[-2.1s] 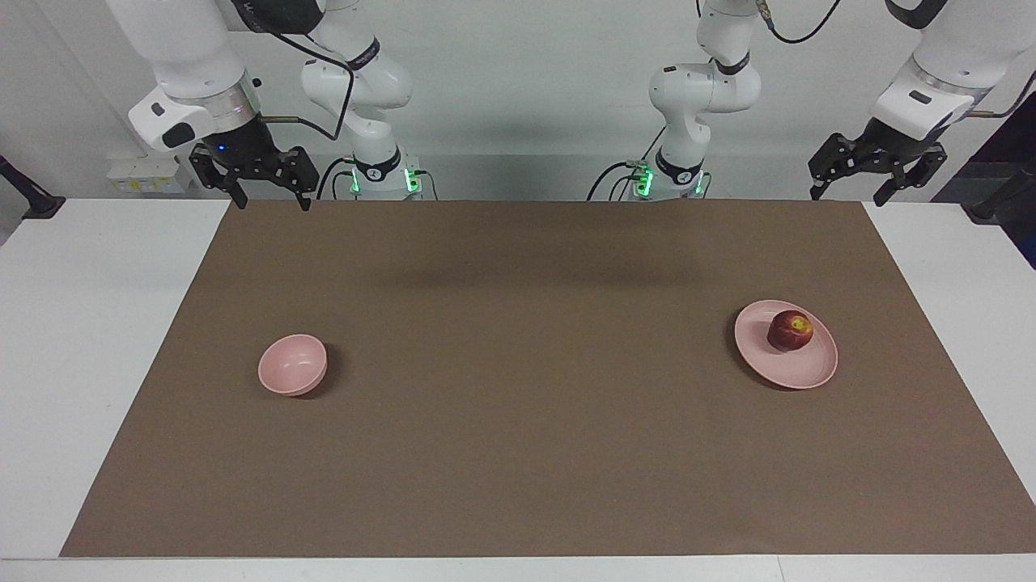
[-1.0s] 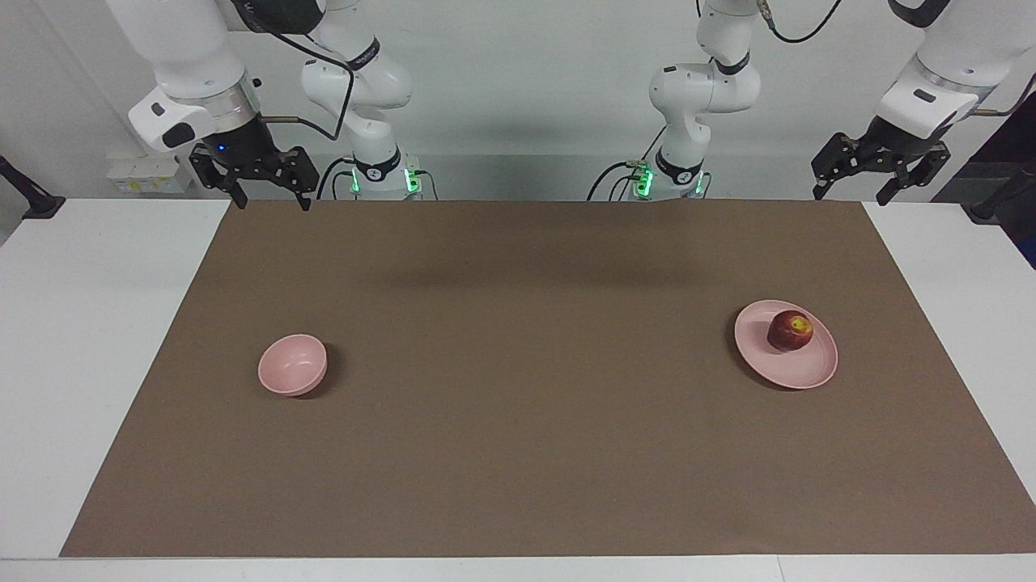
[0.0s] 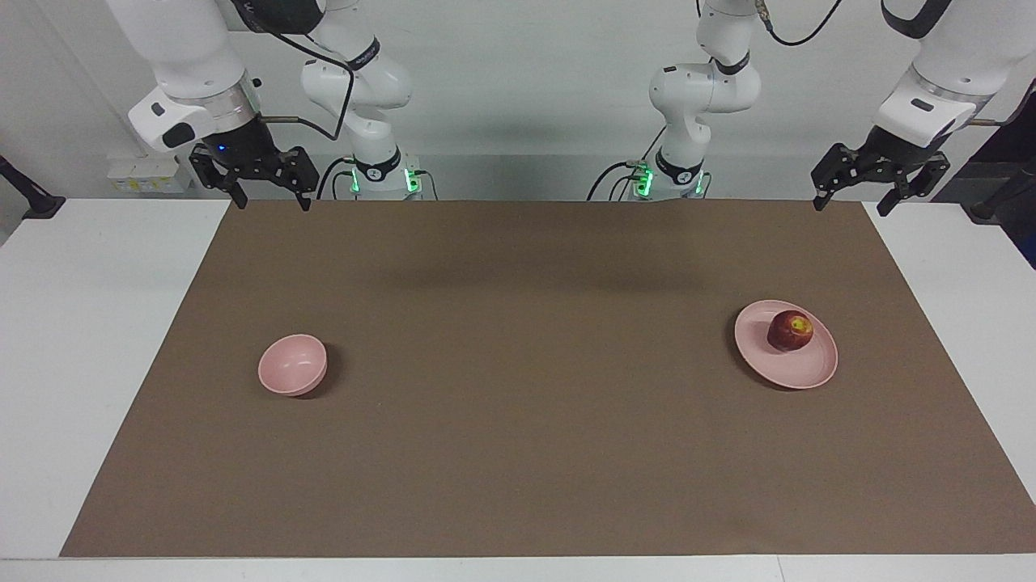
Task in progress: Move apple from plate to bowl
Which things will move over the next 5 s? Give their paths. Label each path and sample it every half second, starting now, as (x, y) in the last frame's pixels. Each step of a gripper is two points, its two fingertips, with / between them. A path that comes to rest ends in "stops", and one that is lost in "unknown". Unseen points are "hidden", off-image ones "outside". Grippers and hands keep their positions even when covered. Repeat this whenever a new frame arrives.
red apple: (790, 330) (790, 330) (790, 330) (790, 330) (790, 330) (791, 329) (777, 317) (737, 298) (688, 283) (659, 275) (646, 274)
robot's left gripper: (821, 206)/(881, 210) (807, 247)/(863, 251) (802, 294)/(854, 299) (784, 328)/(832, 332) (770, 329)/(815, 334) (775, 330)/(811, 333) (761, 314)/(796, 320) (720, 286)/(752, 297) (671, 273)/(698, 288) (647, 264)/(671, 282) (635, 264)/(660, 281)
robot's right gripper: (246, 204)/(305, 206) (246, 204)/(305, 206) (246, 204)/(305, 206) (237, 204)/(296, 207) (240, 204)/(299, 206) (252, 208)/(310, 211) (316, 235)/(364, 245) (400, 268)/(435, 289) (496, 279)/(514, 314) (567, 285)/(572, 327) (598, 264)/(601, 307)

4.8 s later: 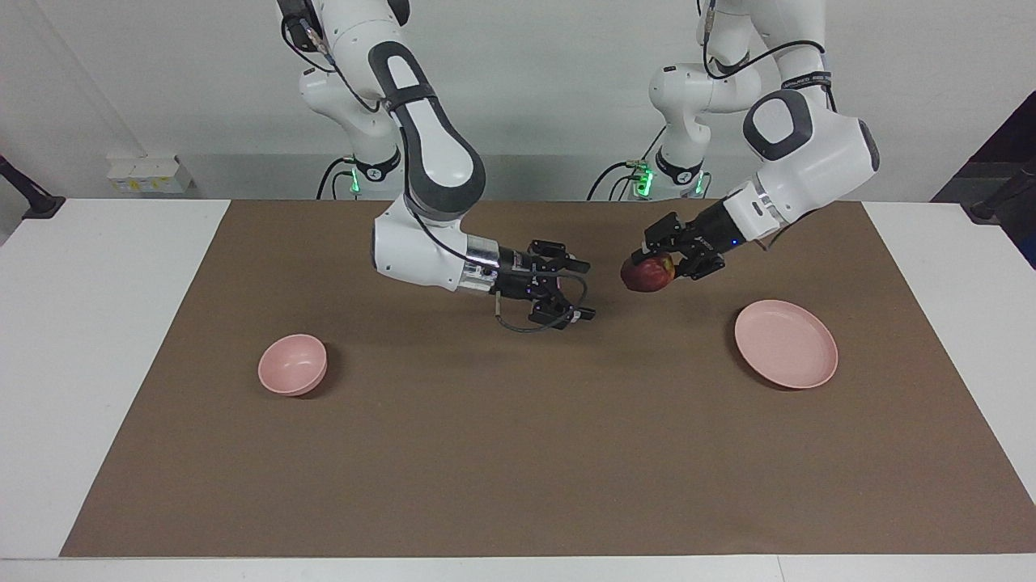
red apple: (647, 273) (643, 275) (631, 274) (623, 272) (622, 272) (612, 274) (568, 297) (515, 326) (468, 344) (344, 377) (298, 377)
robot's left gripper: (637, 263)/(662, 280) (633, 268)/(658, 284) (616, 266)/(642, 282) (606, 263)/(632, 278) (606, 263)/(632, 278) (607, 259)/(639, 277) (668, 254)/(708, 270) (739, 243)/(791, 253) (773, 201)/(833, 210) (785, 201)/(846, 211) (800, 204)/(860, 213)
robot's right gripper: (588, 270)/(593, 313) (610, 257)/(614, 297) (610, 255)/(615, 292) (619, 259)/(623, 289) (619, 259)/(623, 289) (610, 265)/(616, 293) (561, 297)/(574, 318) (503, 328)/(525, 343) (417, 359)/(449, 368) (323, 383)/(366, 384) (267, 378)/(313, 379)

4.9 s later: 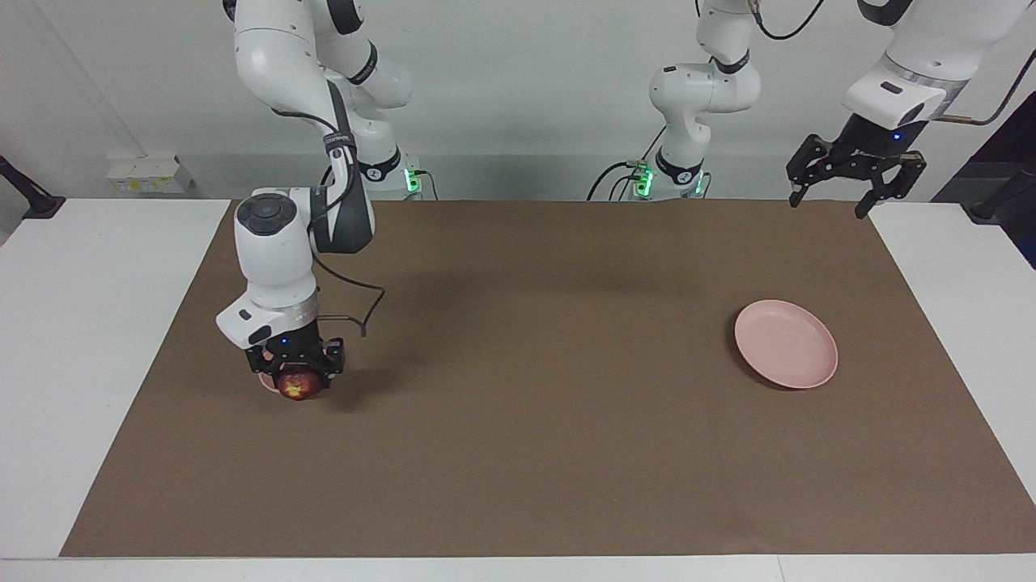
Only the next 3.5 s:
red apple: (300, 380) (292, 369) stops
robot's left gripper: (798, 204)/(859, 213) (805, 214)/(865, 221) (815, 215)/(875, 219) stops
robot's right gripper: (276, 384)/(320, 384) (260, 357)/(303, 358) (273, 369)/(314, 369) (257, 347)/(308, 349) (260, 306)/(313, 310) (246, 231)/(303, 236) (236, 190)/(295, 196) (239, 197)/(298, 199)

